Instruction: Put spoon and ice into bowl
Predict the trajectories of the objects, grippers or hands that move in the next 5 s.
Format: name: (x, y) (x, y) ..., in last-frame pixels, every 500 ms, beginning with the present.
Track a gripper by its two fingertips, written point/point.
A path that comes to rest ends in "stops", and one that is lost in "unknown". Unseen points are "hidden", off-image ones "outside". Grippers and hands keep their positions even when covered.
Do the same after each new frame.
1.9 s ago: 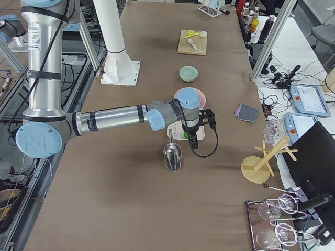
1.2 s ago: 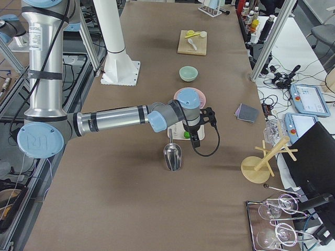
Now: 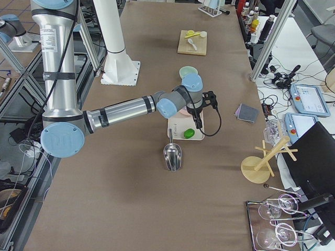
clear ice cube: hidden hidden (185, 101) (185, 101) (185, 101) (185, 101) (185, 101) (185, 99) (187, 86) (190, 73) (190, 67)
robot's left gripper: outside outside outside/(186, 1) outside/(185, 1) outside/(185, 1) outside/(185, 1) outside/(186, 1) outside/(186, 1) outside/(186, 1) (194, 6)/(195, 8) (199, 21)/(199, 25)
robot's right gripper: (193, 113)/(198, 127) (191, 93)/(196, 106) (182, 86)/(183, 97) (180, 90)/(179, 98) (186, 92)/(183, 99) (188, 94)/(185, 101) (188, 96)/(185, 102) (187, 98)/(186, 101) (191, 87)/(190, 90) (197, 68)/(195, 71) (192, 63)/(191, 66)

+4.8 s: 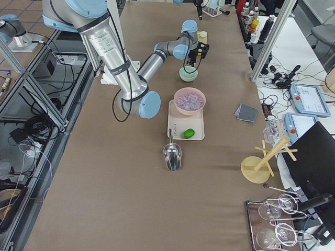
white spoon: hidden hidden (192, 44) hidden hidden hidden hidden hidden hidden hidden (193, 75)
clear ice cube: (191, 66) (188, 68) (186, 72) (187, 76) stops
robot's left gripper: (198, 15)/(199, 18) (201, 25)/(198, 29) (200, 32)/(196, 36) (198, 38)/(192, 41) (197, 41)/(191, 43) (195, 42)/(190, 45) (192, 44)/(190, 45) (192, 46)/(191, 47) (190, 58)/(189, 59) (195, 67)/(194, 67) (195, 65)/(190, 69)
robot's right gripper: (194, 63)/(193, 66) (190, 66)/(188, 69) (191, 60)/(187, 69) (199, 58)/(194, 68) (201, 65)/(195, 76) (201, 66)/(195, 78) (203, 65)/(196, 77) (204, 67)/(198, 80) (205, 78)/(201, 92) (206, 84)/(202, 99) (206, 83)/(203, 98)

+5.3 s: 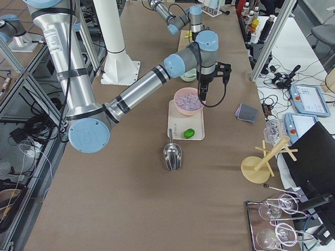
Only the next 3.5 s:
robot's left gripper: (200, 53)/(196, 57) (210, 20)/(207, 25) outside/(199, 1) outside outside outside stops
robot's right gripper: (205, 85)/(203, 100) (205, 99)/(207, 114) (207, 122)/(212, 138) (205, 134)/(210, 150) (202, 137)/(208, 154) (201, 138)/(207, 155) stops

